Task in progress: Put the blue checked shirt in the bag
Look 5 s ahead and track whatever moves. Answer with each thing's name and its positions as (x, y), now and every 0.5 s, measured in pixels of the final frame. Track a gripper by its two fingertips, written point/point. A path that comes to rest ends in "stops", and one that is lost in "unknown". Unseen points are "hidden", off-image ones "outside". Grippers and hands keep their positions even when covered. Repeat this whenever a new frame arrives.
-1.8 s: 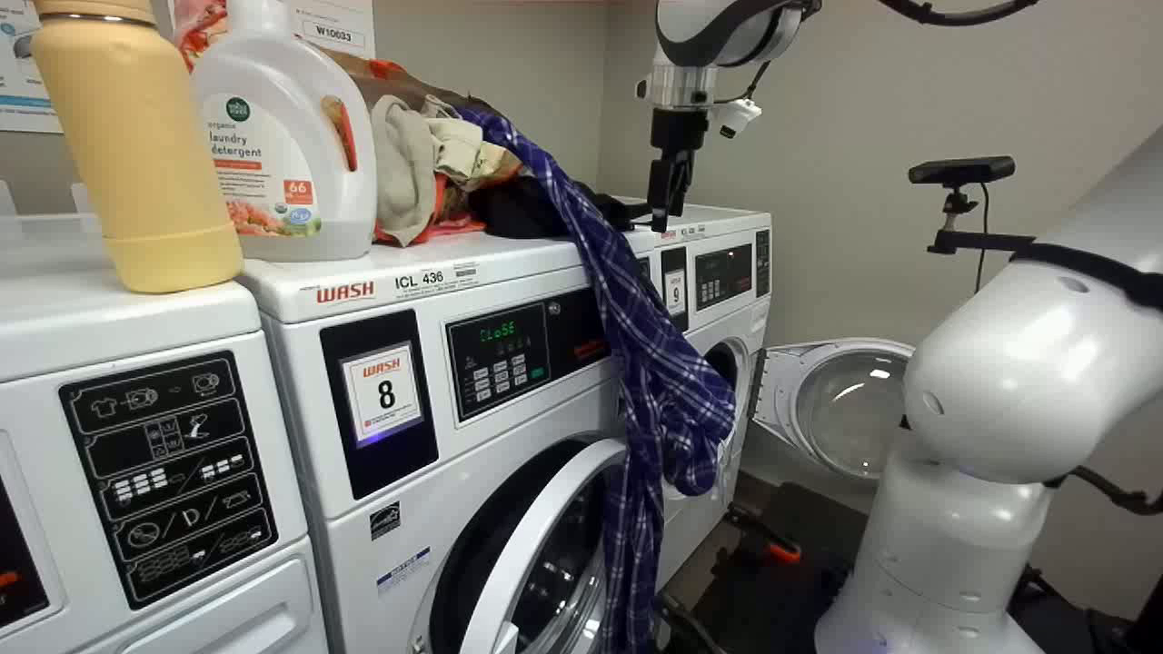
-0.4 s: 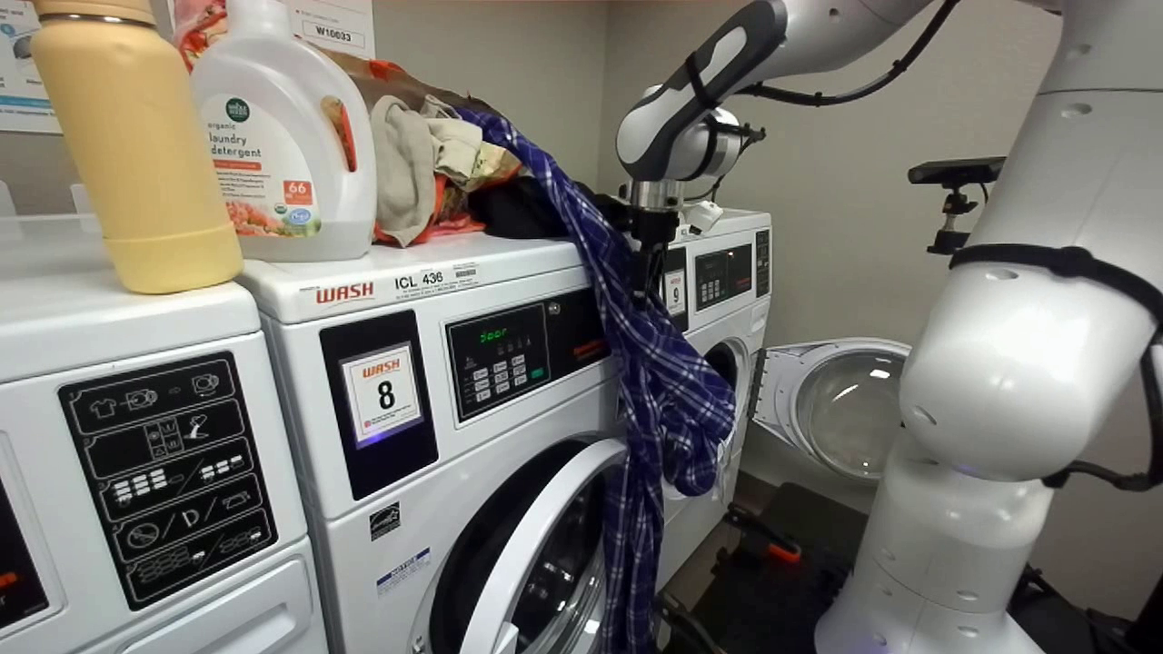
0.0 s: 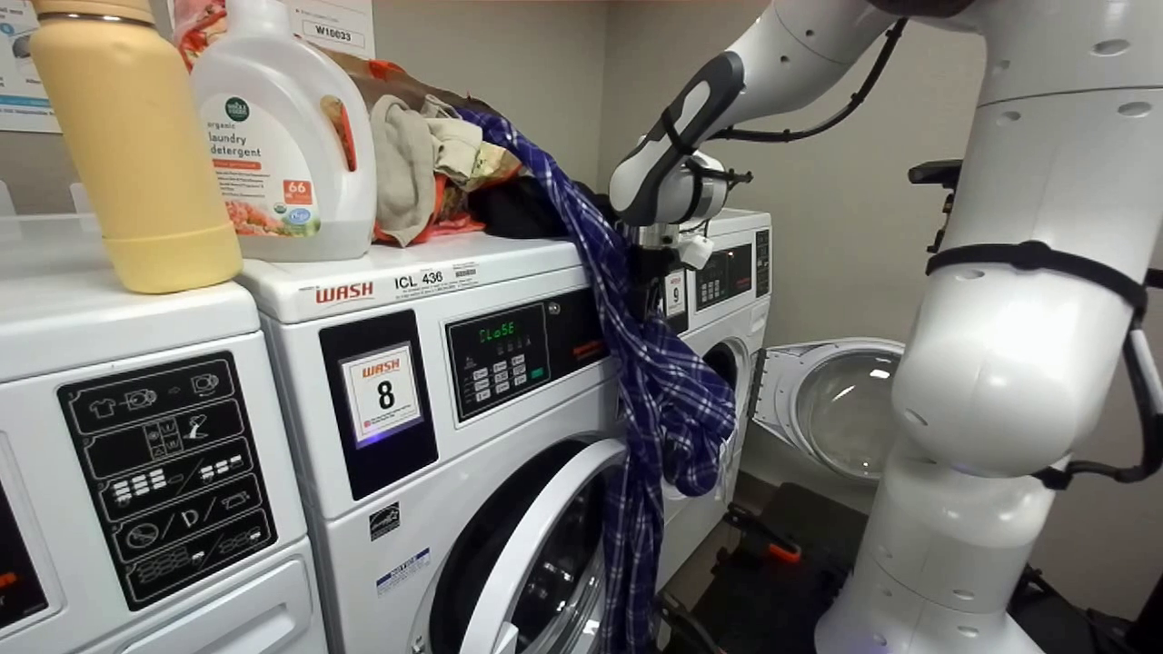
blue checked shirt: (640, 369) (640, 369) (640, 369) (644, 362) (652, 329) (651, 269) (614, 196) (557, 183) (500, 173) (477, 184) (470, 194)
gripper: (650, 323)/(640, 339) (645, 330)/(636, 341) (638, 338)/(636, 340) (652, 335)/(652, 335) (689, 279)/(689, 279) (673, 165)/(673, 165) (619, 26)/(619, 26) outside outside outside outside

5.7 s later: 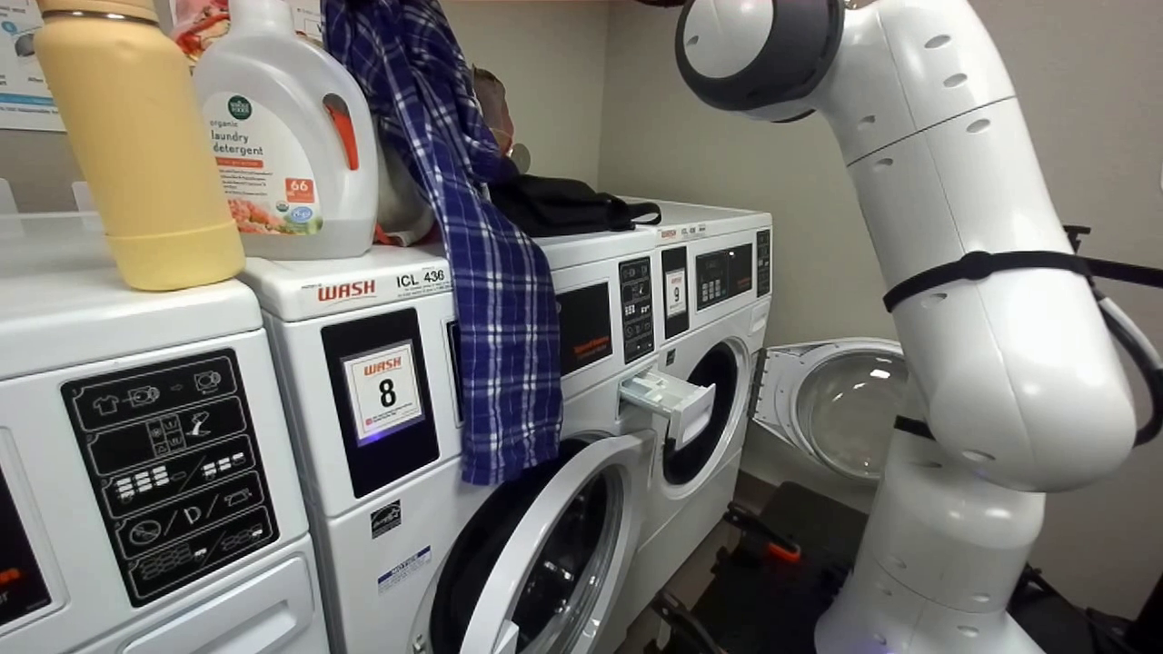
blue checked shirt: (462, 207) (454, 207) (443, 203) (432, 205) (431, 212) (432, 221) (431, 225) (432, 228) stops
gripper: outside outside outside outside outside outside (394, 21)/(392, 22) (425, 53)/(424, 54) (444, 73)/(442, 75) (459, 56)/(442, 70) (486, 5)/(457, 25)

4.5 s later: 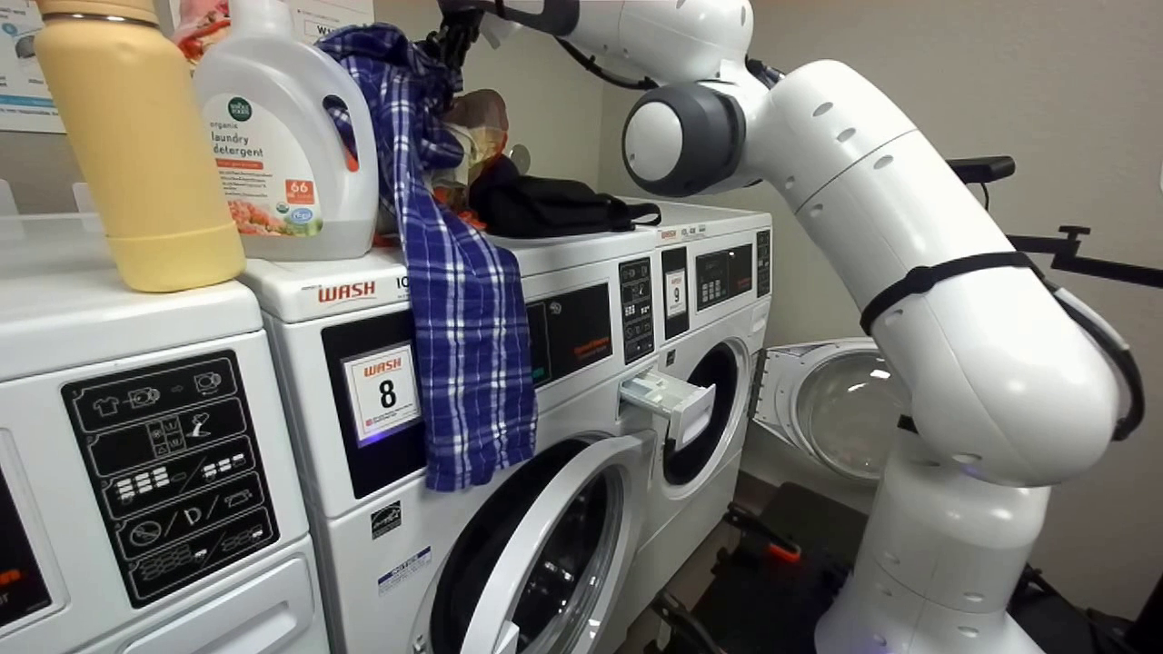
gripper: (457, 59)/(442, 73) (485, 8)/(456, 28) outside (519, 3)/(511, 12) (530, 34)/(538, 33) (530, 51)/(549, 40) (518, 76)/(540, 58) (516, 116)/(532, 94) (493, 154)/(504, 129) (468, 192)/(469, 170) (426, 216)/(419, 205)

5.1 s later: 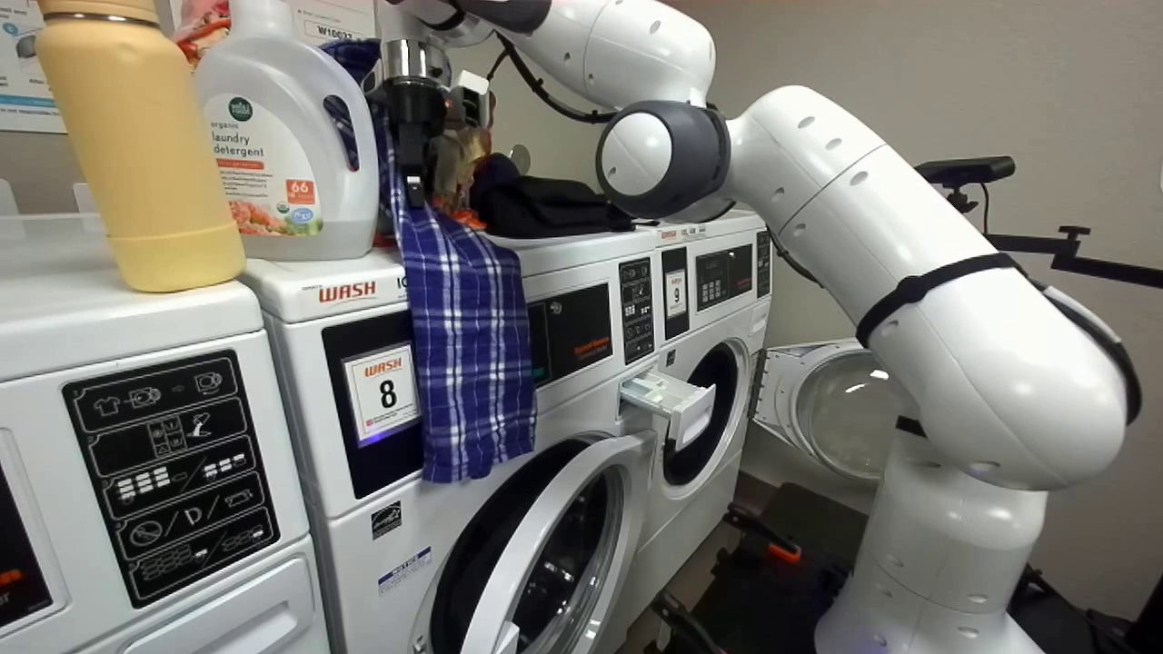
blue checked shirt: (433, 240) (431, 240) (433, 240) (448, 224) (457, 155) (434, 126) (405, 104) (395, 91) (393, 89) (394, 99) (394, 103)
gripper: (423, 218)/(416, 208) (417, 222)/(414, 220) (426, 219)/(426, 218) (440, 167)/(440, 167) (454, 49)/(453, 48) outside outside outside outside (382, 4)/(379, 4) (386, 48)/(383, 49)

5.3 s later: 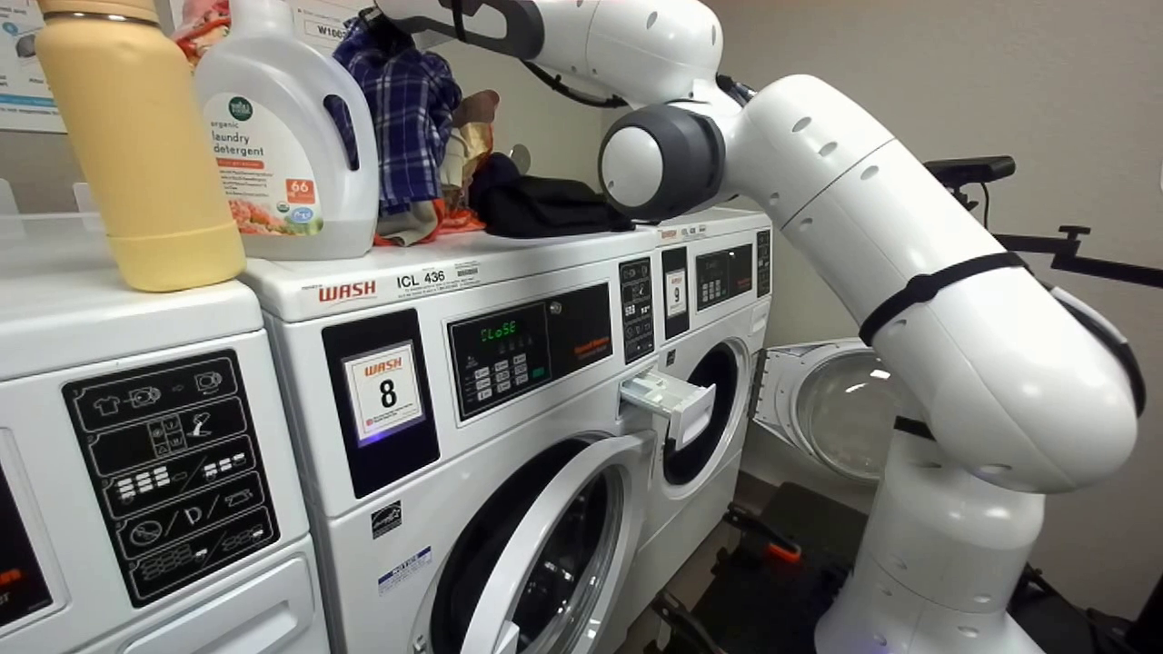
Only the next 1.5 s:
gripper: (396, 42)/(384, 46) outside outside outside/(499, 6)

